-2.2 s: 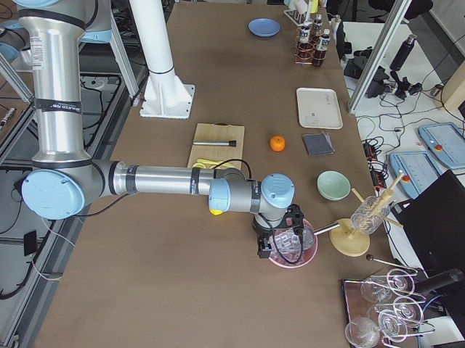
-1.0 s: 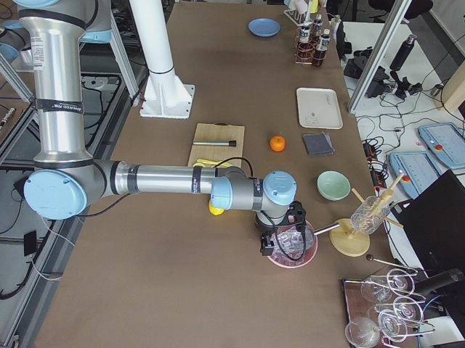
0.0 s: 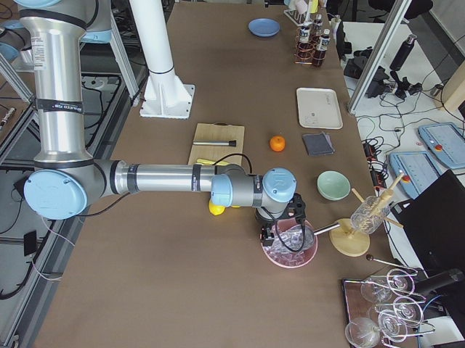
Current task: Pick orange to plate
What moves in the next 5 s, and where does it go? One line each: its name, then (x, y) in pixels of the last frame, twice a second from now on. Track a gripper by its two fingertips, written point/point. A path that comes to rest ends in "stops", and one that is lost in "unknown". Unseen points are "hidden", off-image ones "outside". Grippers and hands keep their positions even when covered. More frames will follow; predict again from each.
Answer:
blue plate: (264, 28) (264, 28) (264, 28) (264, 28) (266, 30) (270, 33) (273, 36) (270, 55) (267, 73) (260, 85) (254, 96)
robot's left gripper: (266, 3)/(265, 9) (268, 11)/(267, 17) (266, 15)/(264, 21) (264, 16)/(262, 22) (263, 19)/(262, 22) (264, 21)/(264, 21) (272, 25)/(272, 26) (268, 43)/(269, 44) (260, 70)/(260, 70) (250, 88)/(251, 88) (249, 91)/(249, 92)
robot's right gripper: (260, 215)/(263, 240) (260, 212)/(264, 237) (258, 213)/(263, 237) (258, 212)/(263, 236) (257, 212)/(262, 236) (256, 210)/(261, 234) (258, 202)/(264, 226) (262, 182)/(268, 203) (268, 163)/(274, 182) (269, 146)/(274, 162) (268, 136)/(272, 151)

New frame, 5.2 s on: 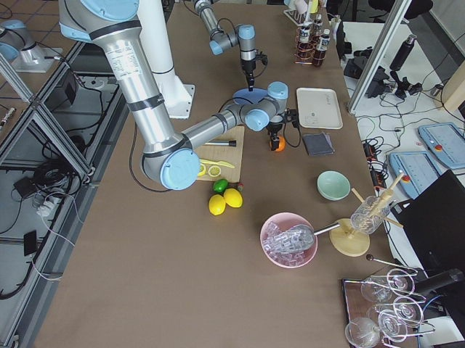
orange fruit: (277, 144) (277, 144) (277, 144) (271, 130) (263, 112) (255, 101) (248, 100) hidden hidden hidden hidden
robot's left gripper: (249, 91)/(249, 92) (250, 90)/(251, 93) (249, 88)/(252, 93) (250, 87)/(252, 92) (255, 70)/(257, 73) (262, 58)/(263, 62) (262, 56)/(263, 61) (262, 56)/(263, 60) (266, 40)/(266, 47) (269, 16)/(267, 22) (262, 3)/(260, 9)
robot's right gripper: (269, 135)/(273, 149) (274, 134)/(277, 147) (277, 136)/(280, 149) (278, 135)/(280, 146) (273, 108)/(274, 119) (255, 95)/(255, 104) (250, 95)/(249, 105) (252, 91)/(251, 103) (263, 105)/(264, 119) (272, 153)/(277, 172) (257, 214)/(262, 238)

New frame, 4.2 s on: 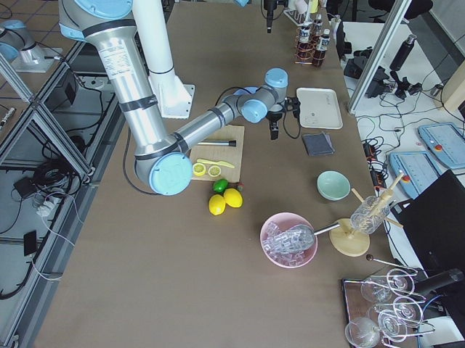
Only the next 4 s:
robot's left gripper: (269, 29)/(268, 35) (266, 8)/(264, 14) (261, 1)/(259, 7) (260, 0)/(259, 7) outside/(259, 5) stops
robot's right gripper: (270, 122)/(272, 137) (265, 184)/(271, 205) (252, 231)/(257, 256) (251, 239)/(256, 266) (253, 241)/(258, 268) (254, 241)/(260, 267) (254, 240)/(260, 266) stops

